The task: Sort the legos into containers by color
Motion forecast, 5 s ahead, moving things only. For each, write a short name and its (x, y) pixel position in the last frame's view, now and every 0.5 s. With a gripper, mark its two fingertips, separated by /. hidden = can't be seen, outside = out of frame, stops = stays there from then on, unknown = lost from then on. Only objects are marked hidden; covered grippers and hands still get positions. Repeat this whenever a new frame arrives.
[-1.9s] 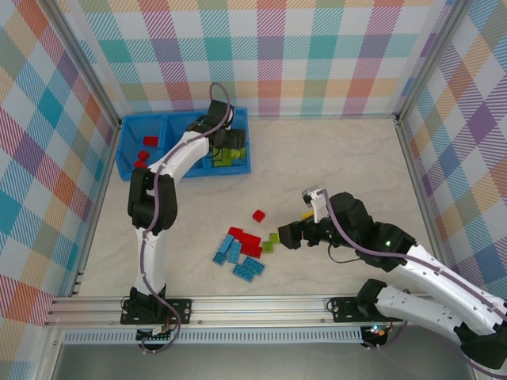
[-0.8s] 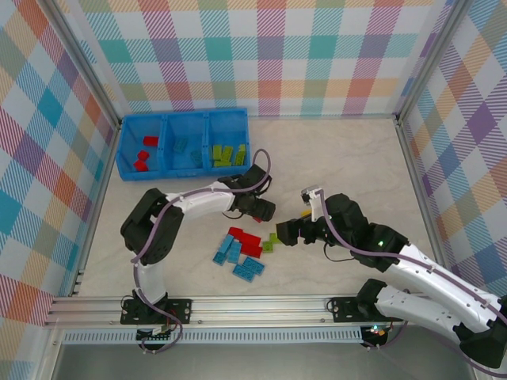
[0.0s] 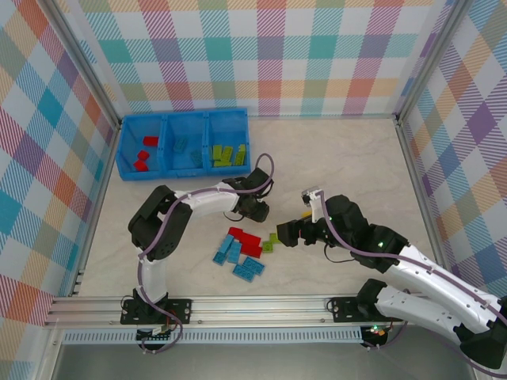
long green brick: (279, 237) (279, 237) (279, 237) (279, 237) (279, 237) (279, 237) (262, 209) (241, 175) (220, 140) (223, 152) (224, 159)
robot's left gripper: (254, 211)/(262, 215) (196, 147)/(205, 146) (134, 145)/(144, 140) (133, 135)/(152, 126) (183, 191)/(205, 216) (205, 231)/(213, 267) (218, 237)/(220, 272) (194, 195)/(219, 217) (170, 194)/(201, 200) (174, 207)/(204, 209) (197, 238)/(224, 244)
robot's right gripper: (277, 226)/(301, 216) (277, 226)/(300, 216) (276, 227)/(299, 217) (270, 227)/(295, 214) (284, 248)/(288, 220) (285, 243)/(285, 228) (284, 237)/(284, 230) (246, 166)/(251, 161) (219, 151)/(228, 149) (221, 155)/(235, 150) (245, 158)/(263, 144)

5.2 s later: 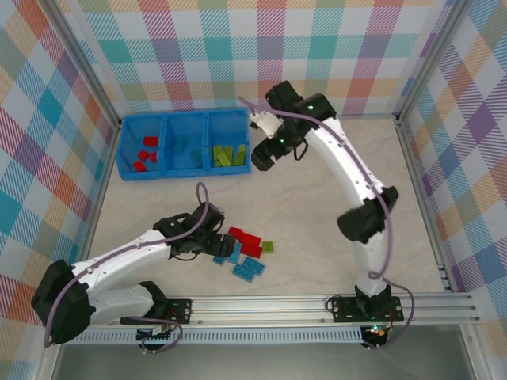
robot's left gripper: (204, 239)/(228, 245) (217, 241)/(230, 244) (223, 242)/(227, 243) (182, 182)/(187, 181) (150, 158)/(154, 156) (172, 140)/(177, 138) (181, 139)/(194, 135) (213, 220)/(227, 222) (206, 248)/(224, 254) (211, 256)/(224, 261) (215, 247)/(223, 249)
robot's right gripper: (259, 164)/(278, 147) (269, 212)/(287, 198) (267, 217)/(284, 205) (266, 214)/(282, 202) (266, 203)/(284, 189) (265, 202)/(283, 189) (265, 199)/(284, 188) (267, 205)/(286, 197) (266, 206)/(284, 198) stops

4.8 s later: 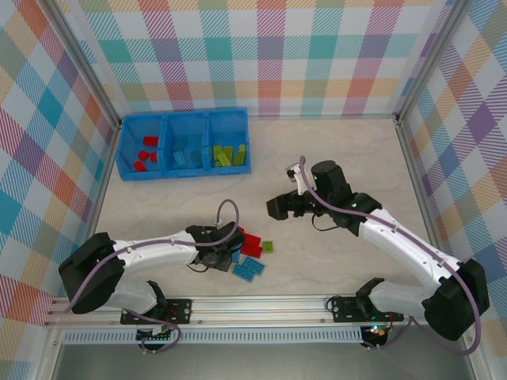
medium red brick: (236, 231) (236, 231) (236, 231) (236, 231) (236, 231) (236, 231) (234, 232) hidden hidden (150, 165) hidden
robot's left gripper: (216, 257)/(223, 259) (192, 188)/(200, 187) (178, 147)/(188, 144) (182, 152)/(198, 145) (218, 220)/(233, 209) (226, 235)/(242, 222) (231, 233)/(236, 228) (171, 170)/(176, 164) (133, 148)/(139, 141) (130, 153)/(142, 140) (186, 169)/(206, 170)
robot's right gripper: (266, 205)/(284, 197) (250, 223)/(264, 206) (249, 225)/(262, 205) (250, 222)/(264, 203) (257, 236)/(270, 210) (258, 240)/(270, 212) (260, 248)/(270, 221) (258, 253)/(266, 227) (259, 250)/(267, 223) (259, 241)/(275, 221) (270, 255)/(274, 229)

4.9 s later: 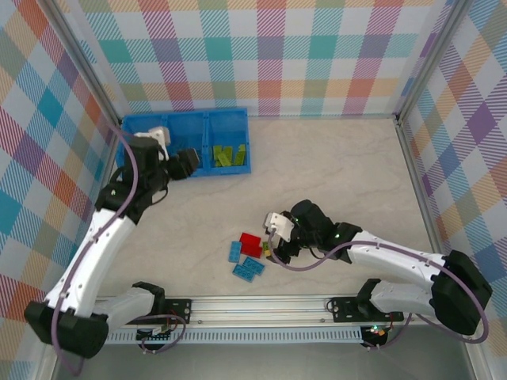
small green square brick: (268, 247) (268, 247) (268, 247) hidden hidden hidden (234, 147) stops
robot's left gripper: (172, 159)/(191, 154) (202, 207)/(219, 230) (204, 237)/(208, 268) (199, 223)/(211, 253) (157, 189)/(189, 201) (152, 189)/(185, 199) (170, 192)/(200, 197) (210, 243)/(235, 246) (219, 254)/(239, 259) (223, 254)/(233, 256) (207, 216)/(215, 216)
robot's right gripper: (267, 252)/(275, 225) (273, 264)/(270, 239) (269, 256)/(268, 245) (254, 225)/(255, 216) (225, 168)/(229, 162) (224, 150)/(234, 137) (250, 178)/(266, 163) (267, 217)/(282, 205) (266, 218)/(281, 207) (266, 220)/(281, 209) (262, 235)/(272, 224)

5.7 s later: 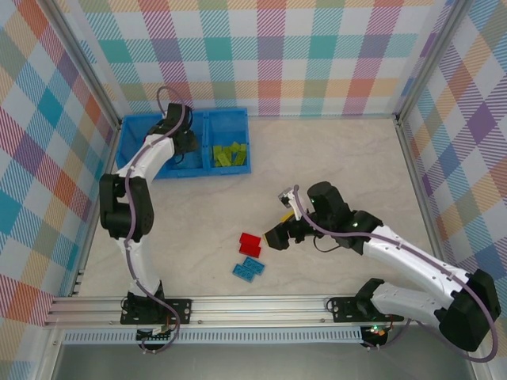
long red brick: (250, 239) (250, 239) (250, 239) hidden hidden hidden hidden (151, 142) stops
robot's left gripper: (181, 146)/(188, 144) (178, 146)/(193, 141) (221, 184)/(244, 184) (238, 229)/(264, 236) (244, 234)/(259, 239) (206, 181)/(222, 180) (134, 140)/(148, 131) (132, 143)/(150, 127) (179, 153)/(206, 151) (191, 210)/(212, 233) (188, 228)/(204, 258)
robot's right gripper: (264, 236)/(280, 221) (266, 234)/(283, 220) (269, 227)/(290, 215) (271, 226)/(292, 214) (271, 226)/(292, 215) (267, 231)/(284, 217) (266, 231)/(282, 216) (267, 231)/(284, 216) (251, 260)/(267, 241) (256, 283)/(262, 263) (257, 280)/(260, 268)

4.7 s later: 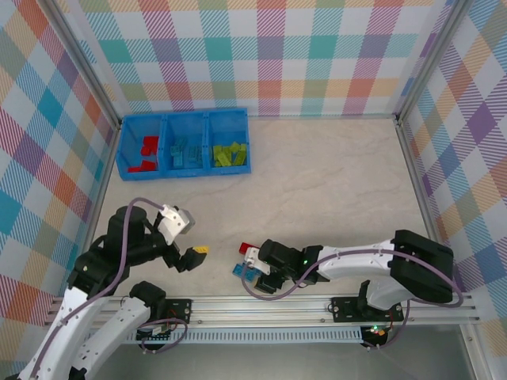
long blue brick: (253, 266) (253, 270) (252, 266) (250, 266) hidden hidden hidden hidden (189, 146) stops
long blue brick: (243, 273) (239, 277) (223, 284) stops
robot's left gripper: (189, 220)/(208, 247) (188, 229)/(203, 259) (178, 219)/(199, 246) (175, 214)/(200, 237) (175, 215)/(200, 239) (189, 228)/(205, 260) (139, 202)/(173, 203) (140, 206)/(173, 204) (171, 207)/(200, 216) (227, 239)/(237, 270) (230, 251)/(246, 276)
robot's right gripper: (257, 282)/(263, 265) (257, 278)/(260, 269) (254, 270)/(259, 257) (235, 265)/(260, 260) (251, 266)/(263, 264) (245, 231)/(253, 229) (198, 162)/(205, 159) (180, 137)/(192, 131) (192, 158)/(207, 142) (254, 184)/(266, 162) (277, 215)/(294, 191)

